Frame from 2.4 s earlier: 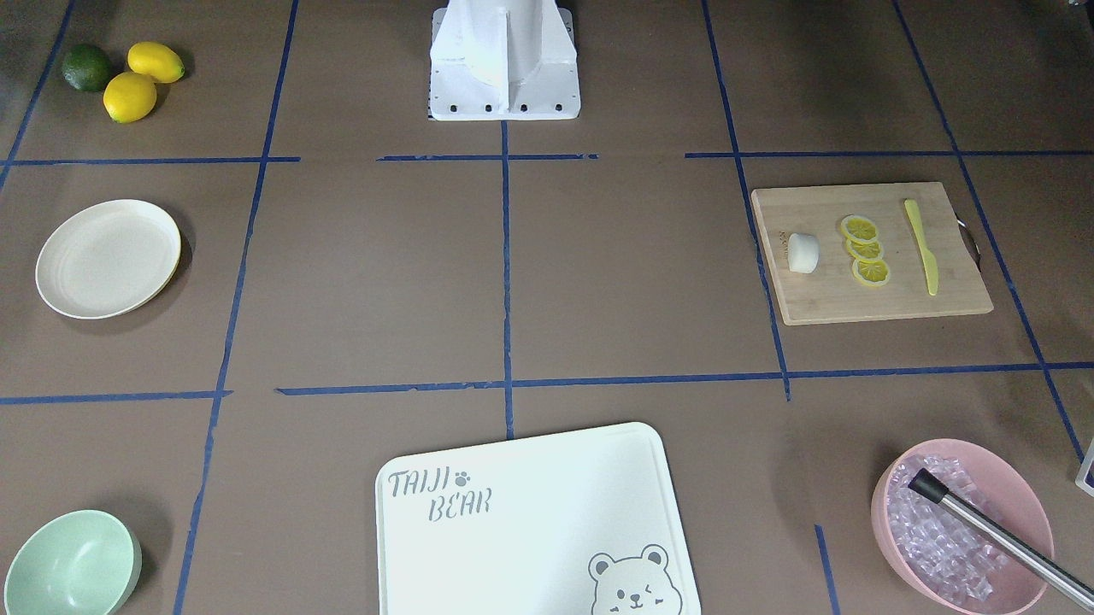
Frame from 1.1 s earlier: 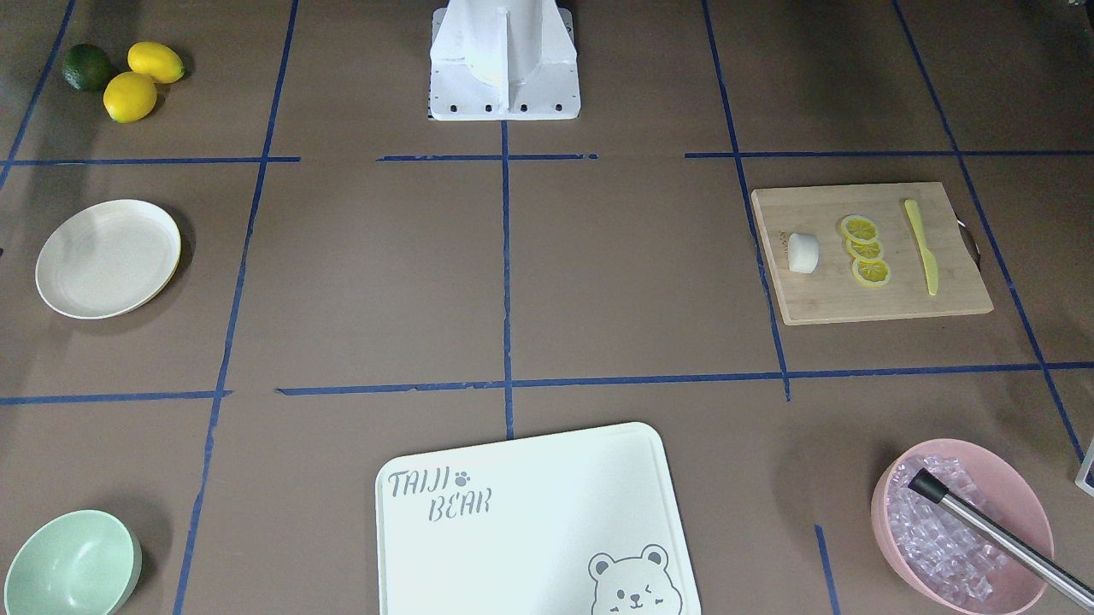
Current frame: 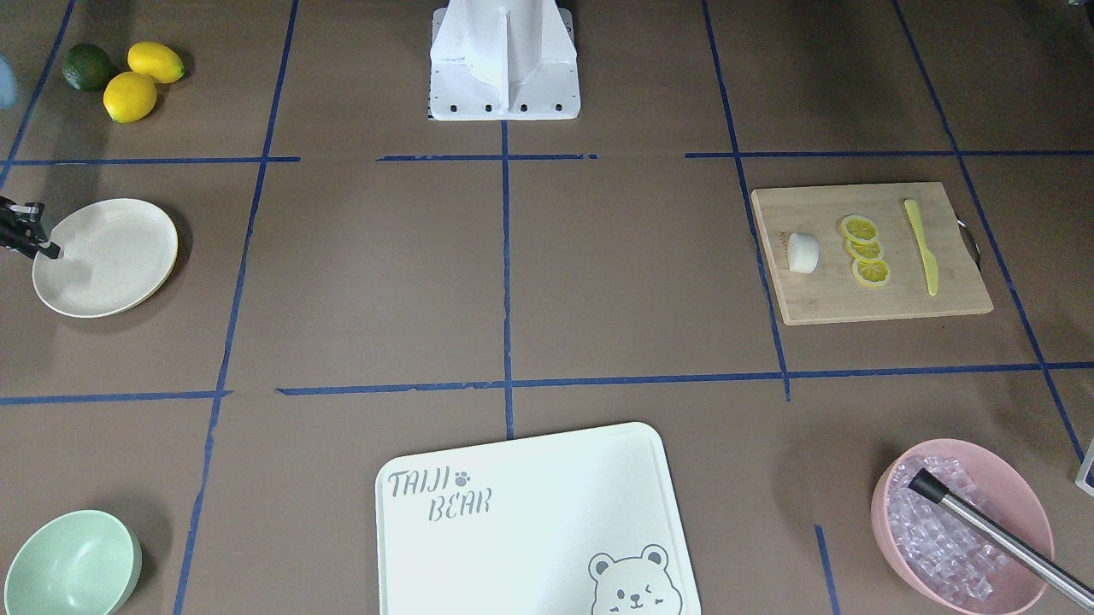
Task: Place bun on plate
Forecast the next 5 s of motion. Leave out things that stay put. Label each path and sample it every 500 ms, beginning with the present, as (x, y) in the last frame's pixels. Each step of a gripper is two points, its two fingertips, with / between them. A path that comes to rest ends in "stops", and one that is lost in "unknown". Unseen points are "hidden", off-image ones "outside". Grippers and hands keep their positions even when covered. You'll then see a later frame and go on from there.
round white plate: (106, 258) (139, 244) (243, 252) (382, 258) (518, 263) (519, 267) stops
robot's right gripper: (63, 256)/(42, 259) (76, 250)/(73, 251) (167, 263)/(165, 264) (367, 263)/(364, 263) (461, 260)/(458, 260) (468, 270)/(455, 270) (435, 304)/(383, 302) (293, 347)/(225, 350) (91, 351)/(14, 361) outside outside

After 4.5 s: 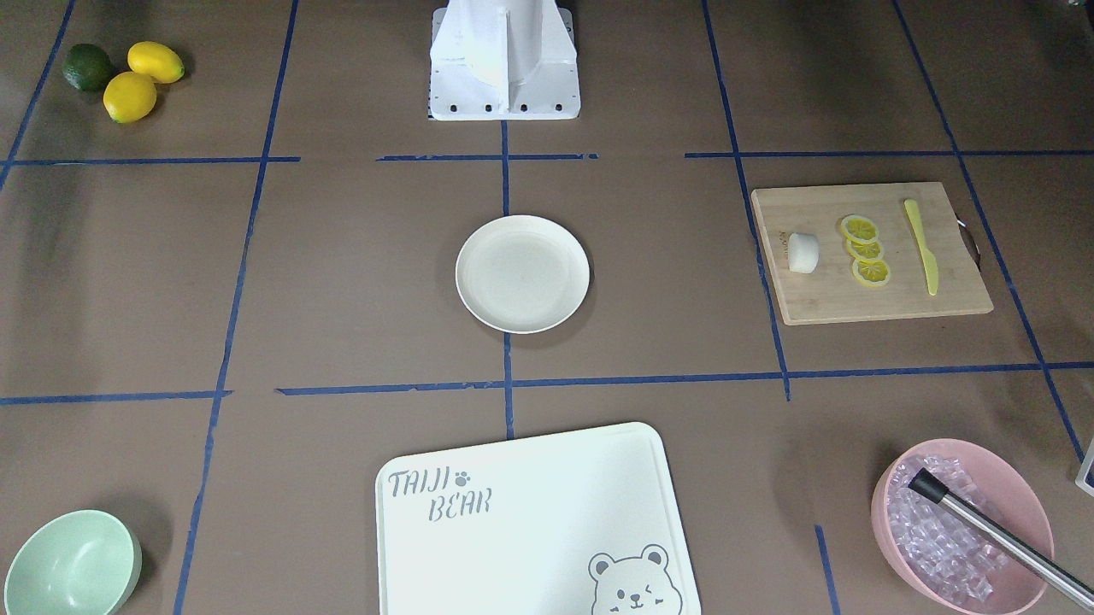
robot's left gripper: outside outside outside outside outside outside outside outside (1074, 203)/(1008, 187) (924, 233)/(861, 227) (846, 268)/(789, 260)

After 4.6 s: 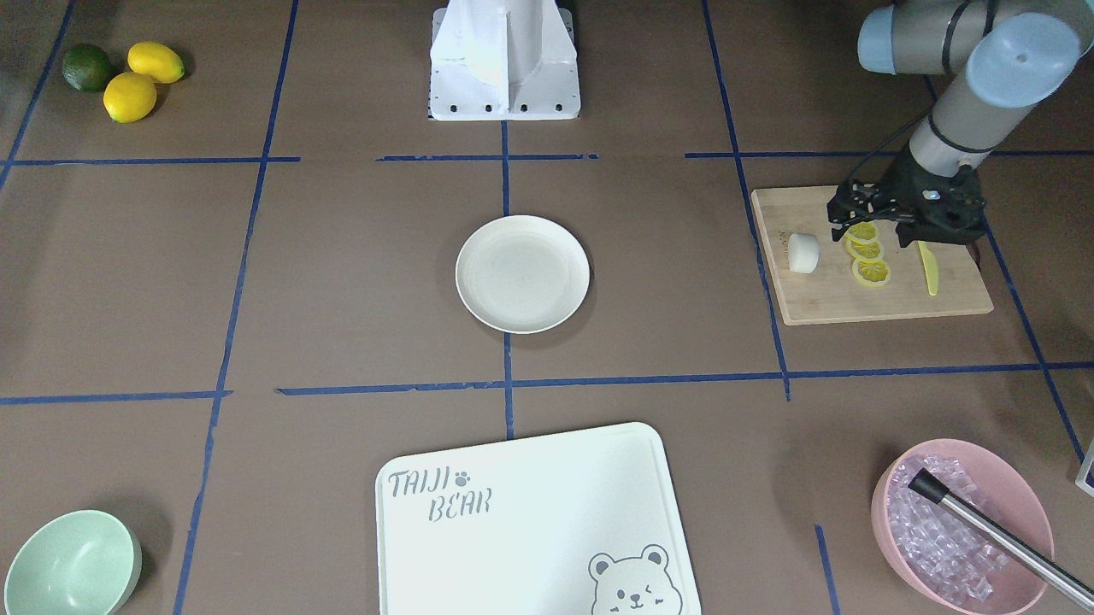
small white bun: (803, 253) (803, 254) (802, 254) (798, 252) (795, 251) hidden hidden hidden hidden (527, 278) (527, 278)
robot's left gripper: (899, 244)/(838, 238) (833, 269)/(777, 261) (818, 266)/(770, 258) (810, 263)/(783, 258) (786, 254)/(780, 253) (685, 249)/(678, 250) (537, 284)/(528, 285) (521, 289)/(506, 291) (540, 278)/(483, 285) (618, 268)/(556, 266) (826, 271)/(758, 257)

